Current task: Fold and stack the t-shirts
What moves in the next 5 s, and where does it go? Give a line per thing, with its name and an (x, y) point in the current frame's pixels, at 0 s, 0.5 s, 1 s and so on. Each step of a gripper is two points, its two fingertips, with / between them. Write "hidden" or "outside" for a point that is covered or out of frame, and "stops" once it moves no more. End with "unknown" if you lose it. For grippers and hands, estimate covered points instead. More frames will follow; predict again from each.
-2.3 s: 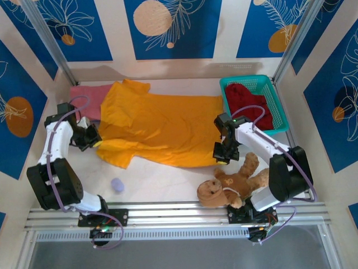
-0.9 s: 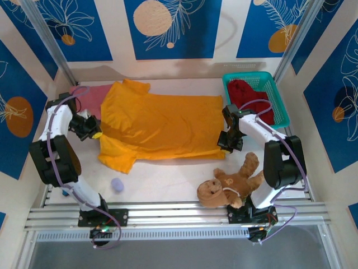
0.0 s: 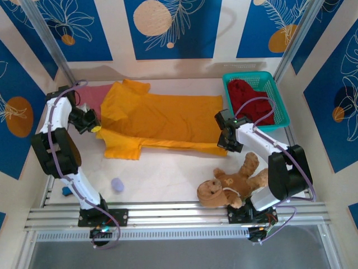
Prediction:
robot's left gripper: (100, 129)/(100, 129) (100, 127)/(100, 127) (100, 128)/(100, 128) (95, 126)/(101, 122) (101, 151)/(106, 148) (100, 152)/(105, 149) (104, 156)/(109, 153) (106, 160)/(109, 158) (109, 154)/(109, 154) (109, 131)/(109, 131) (115, 116)/(115, 116)
robot's right gripper: (230, 147)/(230, 147) (228, 146)/(228, 146) (225, 147)/(228, 148) (218, 143)/(227, 145) (171, 141)/(180, 141) (143, 151)/(151, 150) (139, 153)/(146, 152) (137, 155)/(142, 154) (140, 152)/(140, 152) (141, 137)/(141, 137) (145, 129)/(145, 129)

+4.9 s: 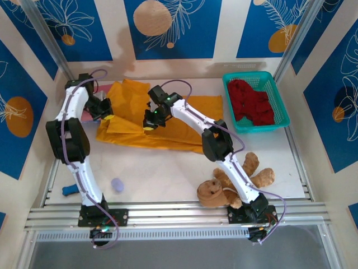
orange t-shirt: (161, 118) (161, 118) (161, 118) (161, 118) (162, 119) (164, 126) (166, 130) stops
robot's left gripper: (113, 117)/(113, 117) (114, 114)/(114, 114) (114, 109)/(118, 107) (122, 135)/(129, 132) (126, 142)/(133, 139) (129, 149)/(136, 146) (126, 161)/(135, 157) (126, 148)/(135, 145) (125, 133)/(132, 132) (123, 138)/(129, 138) (123, 138)/(124, 138)
robot's right gripper: (144, 129)/(145, 129) (146, 121)/(147, 121) (155, 117)/(161, 119) (169, 134)/(176, 136) (183, 148)/(190, 149) (191, 154)/(197, 155) (195, 160)/(203, 162) (194, 153)/(203, 155) (177, 142)/(185, 143) (153, 131)/(160, 133) (147, 130)/(153, 132)

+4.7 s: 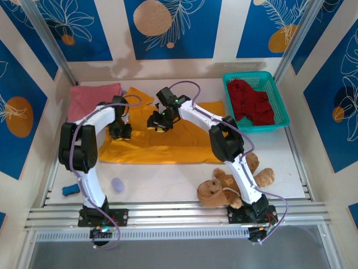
orange t-shirt: (166, 132) (166, 132) (166, 132) (166, 132) (166, 131) (166, 131) (166, 131) (166, 132) (166, 138) stops
robot's left gripper: (123, 139)/(127, 139) (123, 137)/(123, 137) (123, 134)/(123, 134) (123, 128)/(123, 128) (124, 125)/(124, 125) (119, 120)/(126, 120) (124, 147)/(132, 145) (125, 154)/(134, 152) (123, 159)/(132, 156) (122, 155)/(131, 152) (125, 124)/(134, 122)
robot's right gripper: (149, 128)/(156, 130) (146, 132)/(152, 134) (146, 135)/(149, 136) (150, 137)/(150, 137) (151, 133)/(152, 134) (154, 133)/(161, 135) (168, 138)/(176, 140) (175, 154)/(182, 156) (177, 162)/(184, 164) (184, 153)/(191, 155) (202, 137)/(210, 138)

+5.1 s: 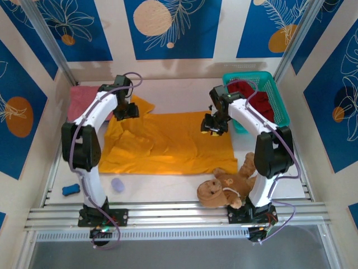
orange t-shirt: (166, 141) (166, 141) (166, 141) (166, 141) (166, 141) (166, 142) (167, 144) (167, 147) (167, 150) stops
robot's left gripper: (127, 119)/(136, 118) (134, 102)/(141, 101) (135, 104)/(141, 103) (139, 105)/(139, 105) (140, 105)/(140, 105) (138, 103)/(138, 103) (131, 109)/(131, 109) (126, 127)/(126, 127) (123, 146)/(127, 146) (120, 143)/(127, 142) (117, 143)/(124, 141)
robot's right gripper: (204, 132)/(211, 134) (204, 115)/(210, 116) (207, 111)/(214, 113) (208, 110)/(214, 111) (210, 113)/(214, 113) (212, 115)/(212, 114) (217, 123)/(217, 123) (218, 137)/(219, 137) (217, 144)/(226, 143) (211, 134)/(218, 134) (212, 145)/(219, 146)

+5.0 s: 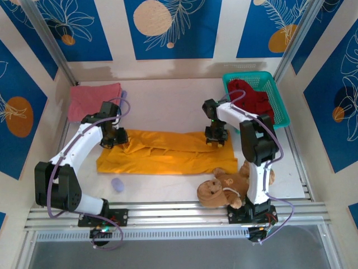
robot's left gripper: (117, 143)/(124, 141) (114, 144)/(121, 142) (116, 143)/(122, 141) (120, 144)/(120, 144) (122, 164)/(122, 164) (120, 168)/(125, 166) (116, 148)/(124, 143) (116, 144)/(124, 139) (110, 142)/(117, 140) (109, 139)/(113, 137) (109, 137)/(109, 137)
robot's right gripper: (212, 145)/(218, 145) (218, 150)/(225, 151) (169, 145)/(175, 145) (162, 141)/(168, 142) (138, 137)/(144, 138) (138, 144)/(144, 144) (156, 142)/(162, 142) (172, 146)/(178, 148) (175, 146)/(181, 148) stops

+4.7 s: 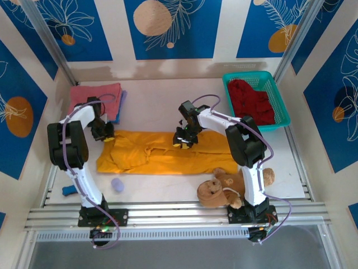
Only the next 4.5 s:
robot's left gripper: (110, 140)/(112, 139) (107, 133)/(107, 133) (106, 134)/(108, 134) (109, 128)/(112, 128) (108, 137)/(112, 136) (108, 140)/(112, 140) (110, 141)/(110, 140) (107, 140)/(107, 140) (106, 141)/(108, 141) (115, 136)/(122, 135)
robot's right gripper: (176, 146)/(181, 147) (177, 146)/(183, 147) (179, 145)/(184, 147) (183, 142)/(189, 143) (184, 143)/(190, 144) (185, 143)/(191, 144) (186, 143)/(191, 144) (186, 143)/(191, 144) (186, 142)/(192, 144) (191, 141)/(196, 143)

